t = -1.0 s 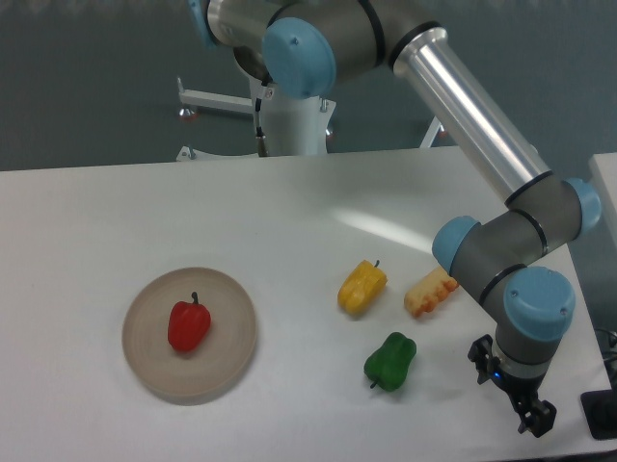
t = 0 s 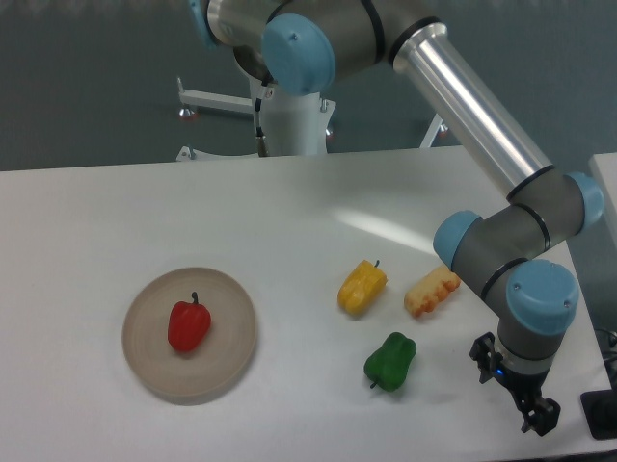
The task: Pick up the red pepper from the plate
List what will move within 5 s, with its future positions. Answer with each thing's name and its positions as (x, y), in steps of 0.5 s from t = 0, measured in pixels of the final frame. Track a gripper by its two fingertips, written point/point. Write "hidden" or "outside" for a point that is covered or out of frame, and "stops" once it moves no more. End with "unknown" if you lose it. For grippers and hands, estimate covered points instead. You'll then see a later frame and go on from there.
gripper: (528, 428)/(488, 381) (506, 392)/(461, 350) (407, 339)/(354, 311) (292, 297)/(238, 282) (237, 300)/(183, 287) (219, 320)/(168, 307) (218, 327)/(167, 314) (221, 329)/(171, 316) (214, 329)/(165, 315) (206, 330)/(172, 319) (202, 330)/(176, 322)

